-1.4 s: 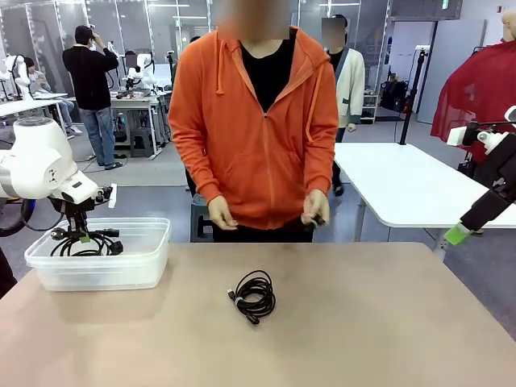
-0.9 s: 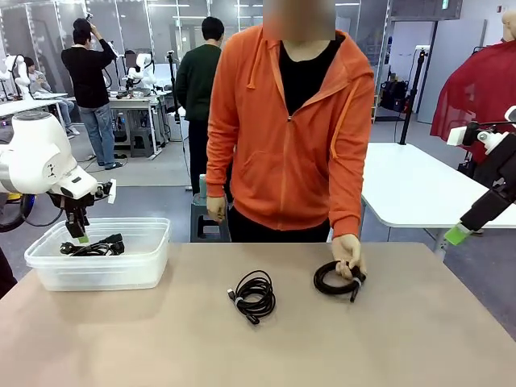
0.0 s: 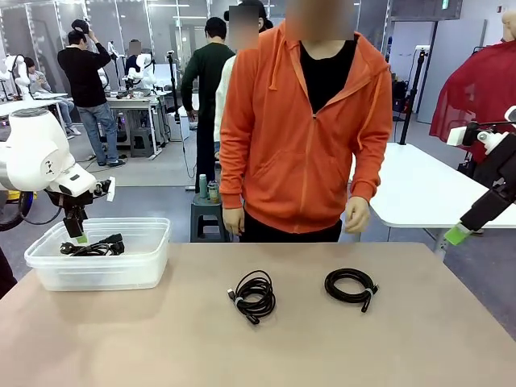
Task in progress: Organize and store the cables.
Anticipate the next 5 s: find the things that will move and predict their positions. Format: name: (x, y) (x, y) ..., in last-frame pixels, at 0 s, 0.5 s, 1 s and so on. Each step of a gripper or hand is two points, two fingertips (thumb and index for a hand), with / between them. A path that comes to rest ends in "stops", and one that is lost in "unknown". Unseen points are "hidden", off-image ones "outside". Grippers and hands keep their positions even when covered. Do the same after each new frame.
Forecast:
hand on the left: (242, 231)/(239, 235) (235, 235)/(232, 239) (229, 239)/(225, 243) (224, 238)/(220, 243) (221, 230)/(218, 235) (218, 222)/(215, 227) (200, 229)/(198, 234) (175, 228)/(172, 233) (184, 231)/(181, 237) (205, 235)/(202, 241) (206, 235)/(204, 240)
hand on the right: (347, 225)/(347, 231) (341, 224)/(340, 230) (334, 223)/(334, 230) (328, 225)/(329, 231) (325, 230)/(325, 236) (321, 235)/(322, 240) (289, 234)/(291, 240) (278, 231)/(278, 237) (277, 233)/(277, 238) (280, 236)/(282, 240) (286, 236)/(287, 241)
robot's left gripper: (81, 240)/(83, 218) (81, 240)/(83, 218) (81, 240)/(83, 218) (81, 240)/(84, 218) (80, 217)/(84, 195) (69, 216)/(75, 191) (72, 222)/(68, 197) (75, 225)/(69, 201) (74, 225)/(69, 200) (106, 239)/(89, 220) (179, 252)/(146, 243)

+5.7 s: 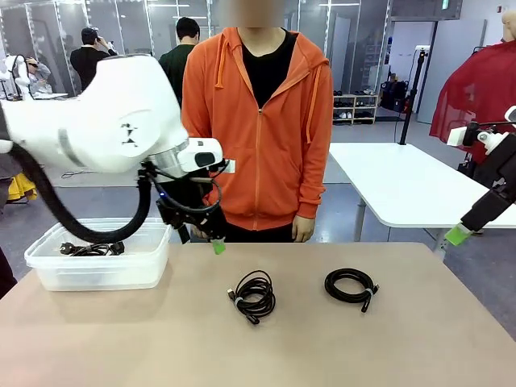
robot's left gripper: (222, 248)/(191, 237) (248, 238)/(219, 227) (251, 237)/(222, 227) (252, 238)/(222, 228) (256, 244)/(220, 243) (253, 263)/(216, 268) (251, 278)/(215, 286) (248, 286)/(213, 295) (251, 293)/(218, 302) (249, 300)/(228, 305) (245, 301)/(235, 304)

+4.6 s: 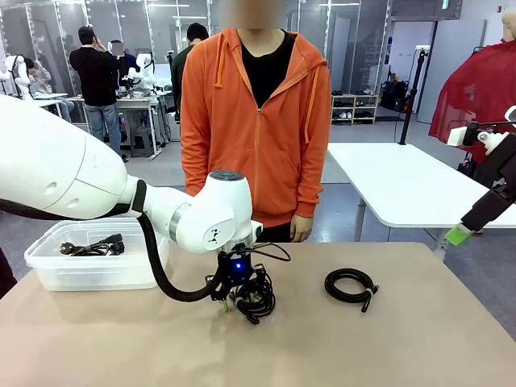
loosely coiled black cable: (253, 297) (254, 295) (256, 291) (254, 258) (220, 232) (150, 219) (120, 219) (127, 217) (129, 210) (132, 223) (135, 239)
robot's left gripper: (246, 301)/(232, 304) (244, 302)/(237, 303) (244, 299)/(239, 300) (247, 253)/(240, 253) (223, 236)/(216, 236) (125, 217)/(119, 216) (107, 223)/(101, 223) (115, 223)/(109, 222) (119, 208)/(114, 206) (126, 224)/(122, 222) (129, 239)/(125, 238)

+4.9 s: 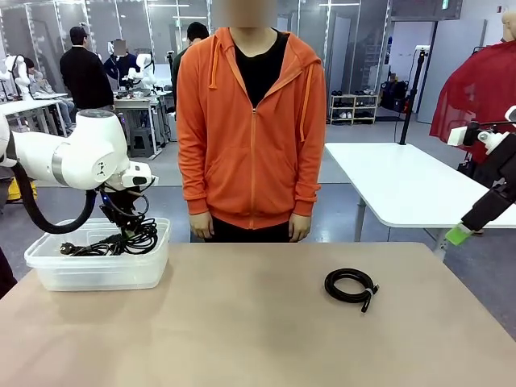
loosely coiled black cable: (135, 238) (134, 244) (134, 251) stops
robot's left gripper: (129, 236)/(125, 234) (132, 252)/(124, 248) (138, 250)/(116, 239) (137, 249)/(113, 239) (138, 250)/(115, 240) (138, 250)/(115, 240) (138, 250)/(115, 240) (134, 236)/(108, 226) (128, 199)/(99, 189) (127, 199)/(97, 194) (101, 222)/(68, 210)

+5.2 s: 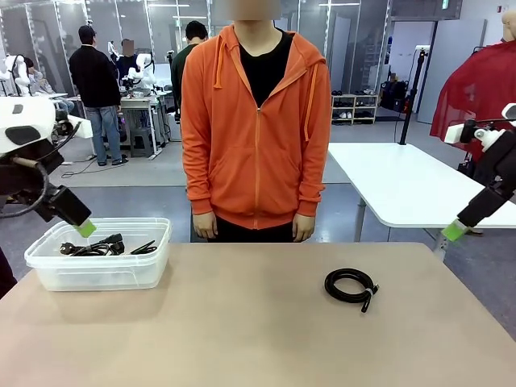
robot's right gripper: (465, 223)/(448, 236) (428, 221)/(409, 231) (398, 226)/(380, 238) (391, 239)/(372, 250) (391, 239)/(372, 250) (376, 248)/(373, 267) (366, 257)/(392, 282) (364, 262)/(396, 286) (363, 269)/(395, 293) (363, 281)/(394, 305) (363, 289)/(392, 311)

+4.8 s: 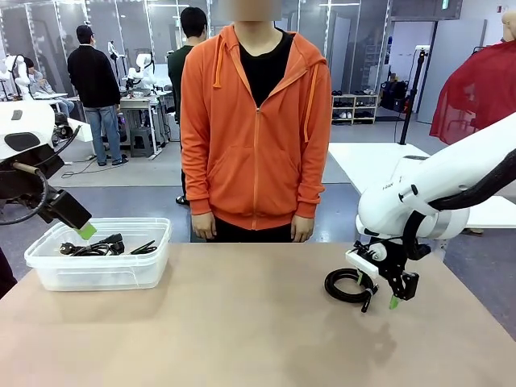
tightly coiled black cable: (351, 288) (353, 289) (355, 290) (359, 290) (339, 276) (313, 259) (287, 243) (270, 253) (255, 270) (246, 285) (247, 292)
robot's right gripper: (363, 285)/(393, 308) (365, 297)/(385, 312) (372, 300)/(381, 307) (374, 301)/(379, 304) (373, 282)/(377, 286) (360, 253)/(363, 256) (299, 249)/(301, 252) (248, 264)/(249, 267) (247, 282)/(248, 286) (249, 296)/(250, 301) (248, 293)/(251, 304)

